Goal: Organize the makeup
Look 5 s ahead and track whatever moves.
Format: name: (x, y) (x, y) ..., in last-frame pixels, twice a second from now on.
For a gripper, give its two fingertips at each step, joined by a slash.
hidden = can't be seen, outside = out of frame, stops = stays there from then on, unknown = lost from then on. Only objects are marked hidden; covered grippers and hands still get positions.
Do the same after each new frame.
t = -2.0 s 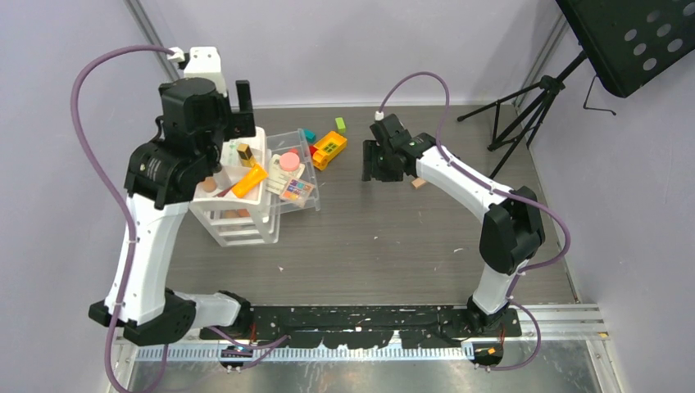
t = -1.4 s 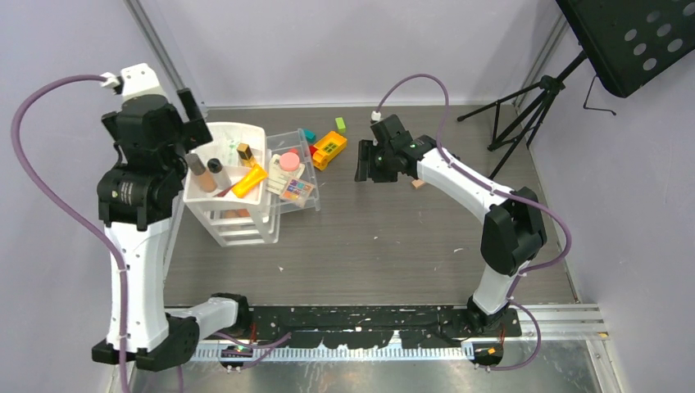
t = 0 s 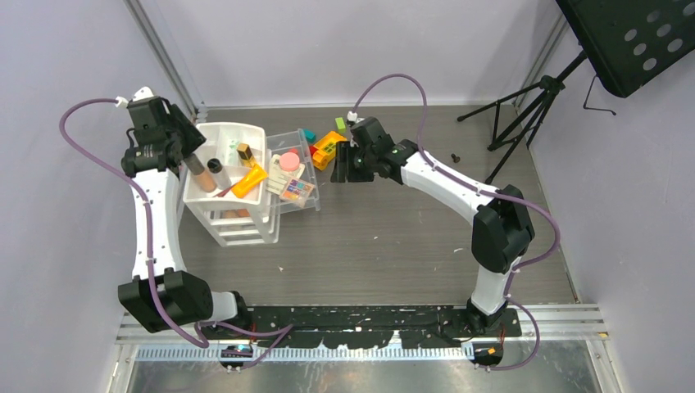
clear plastic drawer with makeup: (291, 172) (291, 172) (291, 172) (291, 172) (291, 172) (291, 172) (291, 172) (282, 175) (264, 180) (252, 181) (247, 182)
robot's left gripper: (186, 146)/(199, 136) (184, 147)/(203, 133) (187, 143)/(209, 127) (178, 136)/(194, 123) (190, 141)/(199, 133) stops
robot's right gripper: (333, 179)/(349, 179) (331, 178)/(347, 178) (331, 179)/(346, 178) (331, 181)/(346, 180) (332, 181)/(347, 180) (330, 172)/(345, 171) (318, 172)/(333, 170) (311, 174)/(326, 172) (285, 188)/(300, 183) (276, 189)/(291, 185) (268, 192)/(282, 189)

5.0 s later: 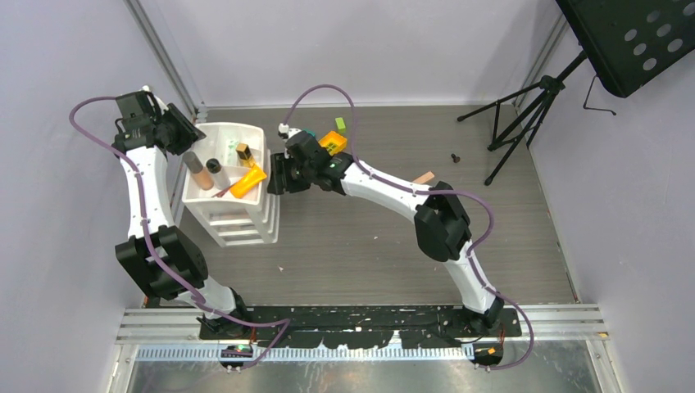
orange cosmetic tube: (249, 181) (249, 181) (249, 181) (248, 181) (247, 181) (245, 181) (245, 180) (238, 175) (233, 173) (232, 177) (229, 181)
robot's left gripper: (197, 141)/(204, 134) (197, 140)/(204, 134) (188, 139)/(204, 124) (150, 131)/(176, 111) (146, 126)/(173, 105) (149, 125)/(175, 105) (151, 108)/(179, 89) (150, 108)/(179, 90) stops
robot's right gripper: (268, 192)/(282, 189) (290, 188)/(306, 184) (272, 161)/(291, 159) (262, 171)/(275, 173) (259, 174)/(268, 176) (258, 176)/(262, 177) (259, 175)/(259, 175) (252, 167)/(252, 167) (238, 166)/(238, 166) (234, 174)/(234, 174) (236, 175)/(236, 175)

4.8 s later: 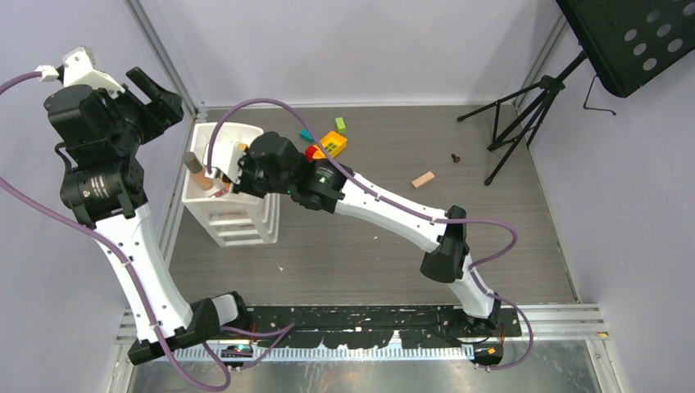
orange cosmetic tube: (230, 180) (227, 181) (222, 182) (211, 182) (208, 180) (215, 176) (226, 171) (229, 172) (231, 174) stops
robot's right gripper: (234, 177)/(234, 177) (240, 172)/(240, 172) (224, 179)/(224, 179) (213, 179)/(213, 179) (208, 174)/(208, 174) (216, 177)/(216, 177) (232, 162)/(232, 162) (238, 162)/(238, 162) (236, 179)/(236, 179) (234, 186)/(234, 186) (234, 176)/(234, 176)

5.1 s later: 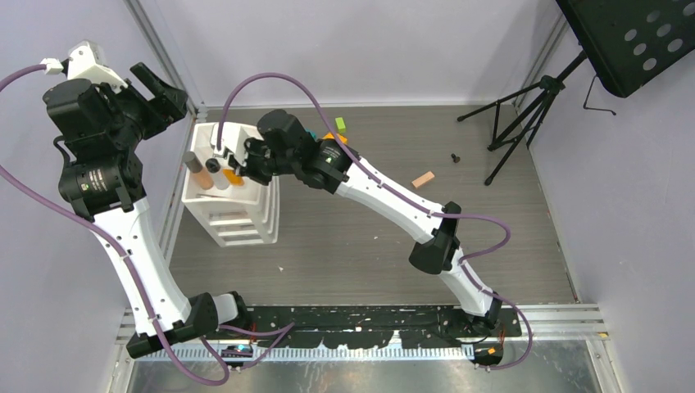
robot's right gripper: (235, 171)/(235, 171) (235, 166)/(235, 166) (232, 173)/(234, 161) (230, 173)/(233, 159) (225, 172)/(227, 163) (227, 163)/(228, 160) (228, 159)/(229, 158) (230, 155)/(231, 154) (231, 162)/(236, 152) (234, 171)/(240, 158) (235, 178)/(243, 160)

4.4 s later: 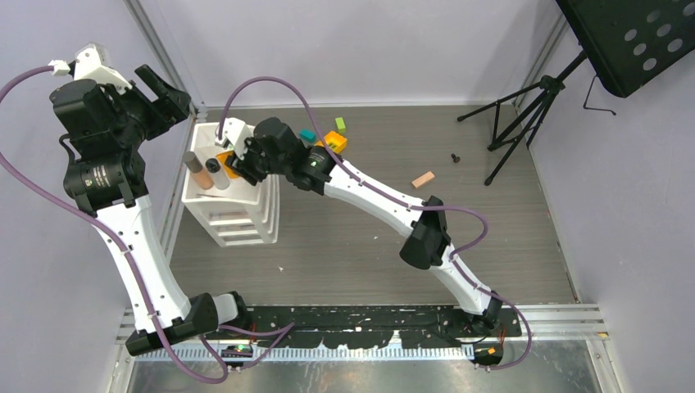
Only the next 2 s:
robot's left gripper: (157, 110)/(187, 94) (157, 110)/(187, 94) (157, 110)/(187, 94) (189, 100)/(226, 89) (193, 121)/(235, 114)
robot's right gripper: (234, 172)/(240, 158) (235, 178)/(243, 160) (248, 170)/(259, 149) (329, 148)/(352, 137) (406, 184)/(437, 184)

